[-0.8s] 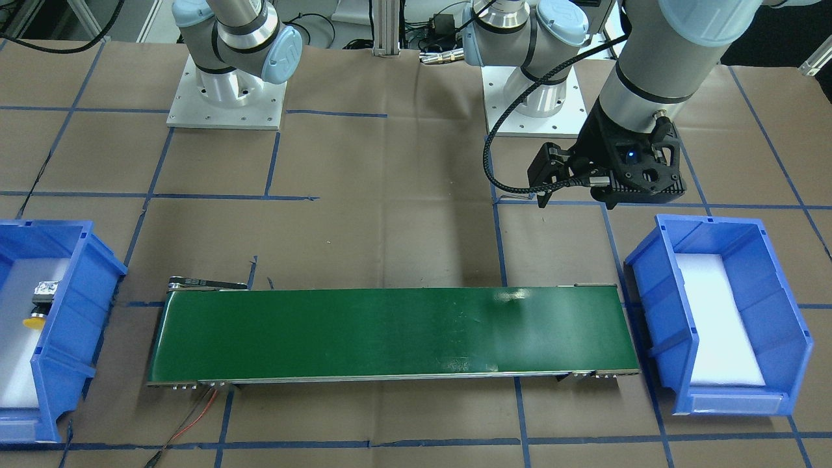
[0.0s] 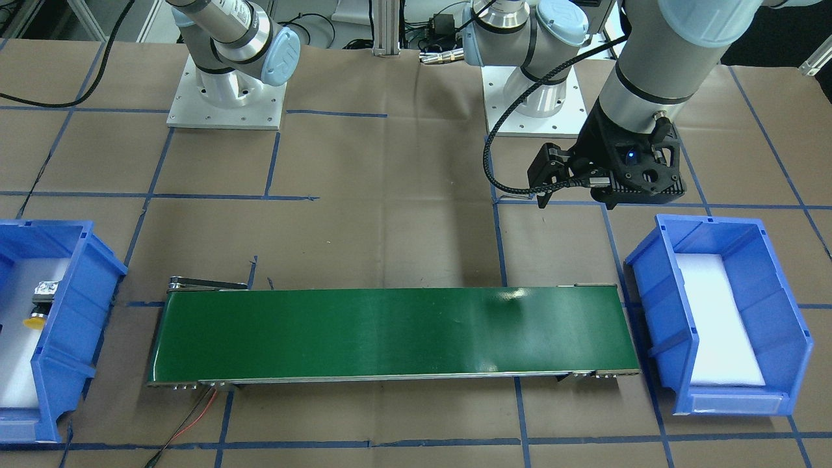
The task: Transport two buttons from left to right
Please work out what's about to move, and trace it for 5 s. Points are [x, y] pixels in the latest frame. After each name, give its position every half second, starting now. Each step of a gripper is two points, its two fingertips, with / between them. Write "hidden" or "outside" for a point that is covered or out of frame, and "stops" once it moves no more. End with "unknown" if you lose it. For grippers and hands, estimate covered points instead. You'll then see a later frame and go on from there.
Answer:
robot's right gripper: outside [23, 347]/outside [39, 350]/[14, 354] [55, 350]/[5, 359] [46, 350]/outside [16, 340]/outside [29, 293]/outside [146, 242]/[77, 242] [244, 205]/[177, 205] [245, 185]/[179, 185] [246, 172]/[178, 172]

